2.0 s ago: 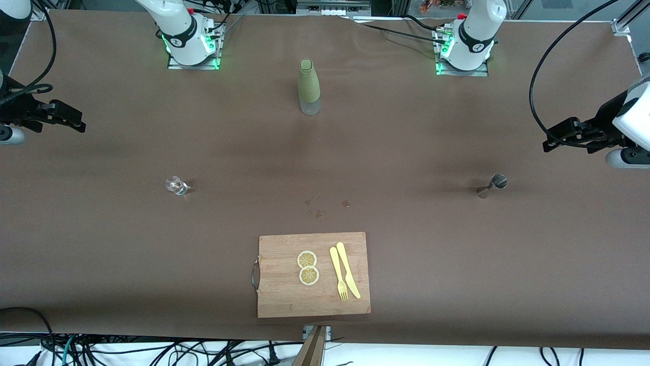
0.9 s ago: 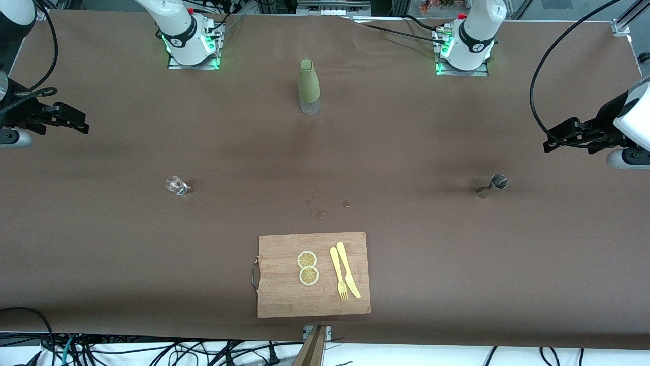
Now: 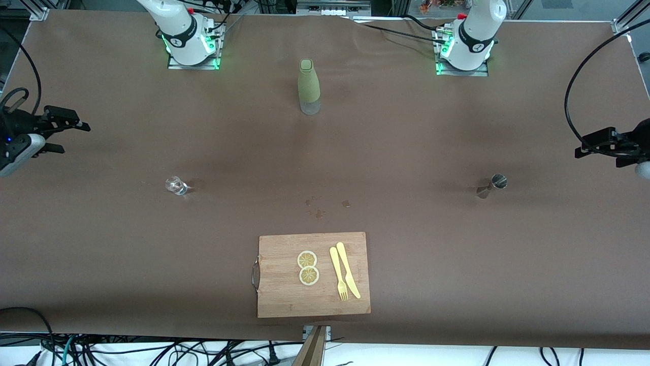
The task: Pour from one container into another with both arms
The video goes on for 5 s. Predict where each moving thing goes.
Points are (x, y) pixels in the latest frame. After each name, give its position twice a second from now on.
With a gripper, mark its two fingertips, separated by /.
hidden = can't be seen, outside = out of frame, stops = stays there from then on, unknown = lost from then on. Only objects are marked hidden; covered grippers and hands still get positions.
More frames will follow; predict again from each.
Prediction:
small clear glass cup: (178, 186) (178, 186) (178, 186) (178, 186) (178, 186) (178, 186) (178, 186) (177, 186) (182, 188) (208, 194) (251, 200)
robot's left gripper: (577, 154)/(615, 162) (577, 151)/(599, 171) (566, 138)/(568, 168) (547, 145)/(544, 175) (522, 154)/(521, 181) (511, 163)/(514, 190) (493, 170)/(496, 195) (488, 170)/(491, 196) (485, 174)/(488, 193) (484, 181)/(485, 187) (481, 182)/(481, 188)
robot's right gripper: (63, 149)/(88, 129) (103, 172)/(111, 144) (135, 196)/(137, 167) (164, 198)/(167, 172) (172, 198)/(177, 172) (182, 201)/(188, 176) (187, 199)/(192, 181) (191, 192)/(192, 188) (198, 192)/(199, 189) (221, 200)/(221, 196) (268, 204)/(268, 200)

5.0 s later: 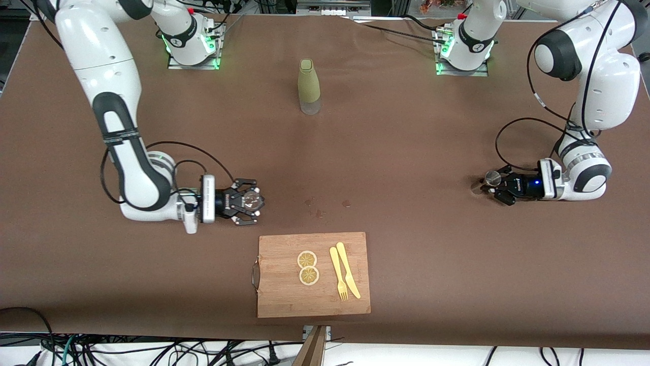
small clear glass cup: (251, 200) (293, 205) (317, 201) (332, 194) (338, 188) (340, 187) stops
metal jigger: (485, 183) (449, 195) (406, 202) (373, 202) (356, 204) (352, 204) stops
robot's left gripper: (481, 182)/(481, 188) (444, 195)/(444, 201) (399, 203)/(399, 209) (364, 201)/(363, 207) (354, 203)/(354, 209) (350, 203)/(350, 209) stops
robot's right gripper: (268, 204)/(268, 200) (310, 210)/(310, 206) (330, 207)/(331, 202) (346, 198)/(347, 194) (346, 194)/(346, 190) stops

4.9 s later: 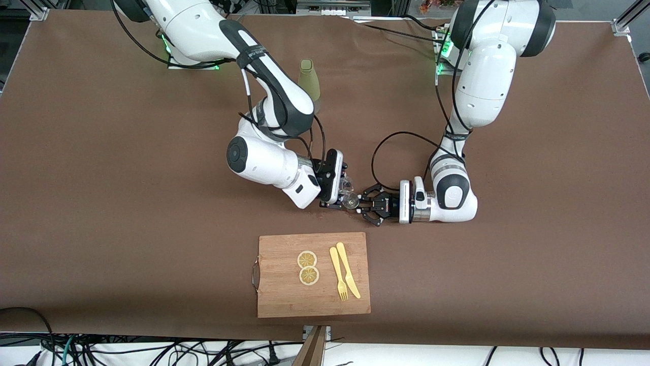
small clear glass cup: (344, 188) (345, 189) (343, 192) (318, 195) (252, 200) (190, 204) (168, 201) (173, 199) (178, 200) stops
metal jigger: (350, 204) (350, 204) (352, 205) (365, 209) (404, 209) (451, 202) (483, 193) (491, 186) (494, 182) stops
robot's left gripper: (348, 202)/(348, 208) (348, 202)/(348, 209) (348, 202)/(348, 209) (361, 208)/(361, 214) (401, 209)/(401, 216) (449, 201)/(449, 208) (479, 192)/(479, 198) (489, 185)/(490, 191) (489, 182)/(490, 187) (489, 180)/(490, 186) (499, 179)/(500, 201)
robot's right gripper: (348, 193)/(348, 189) (351, 195)/(352, 191) (356, 197)/(357, 192) (333, 201)/(333, 197) (273, 201)/(272, 197) (204, 206)/(204, 202) (185, 202)/(185, 199) (193, 200)/(193, 197) (196, 202)/(196, 198) (189, 212)/(189, 190) (168, 212)/(169, 186)

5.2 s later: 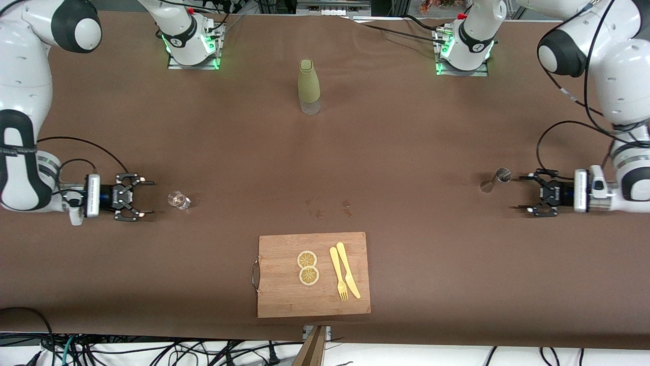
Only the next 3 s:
robot's left gripper: (520, 180)/(519, 206) (564, 173)/(569, 203) (564, 165)/(589, 186) (544, 160)/(584, 169) (543, 160)/(583, 165) (552, 158)/(592, 162) (548, 158)/(588, 162)
robot's right gripper: (152, 210)/(153, 183) (126, 201)/(127, 174) (97, 181)/(107, 155) (69, 153)/(96, 134) (58, 128)/(95, 122) (56, 122)/(93, 123) (44, 123)/(82, 126)

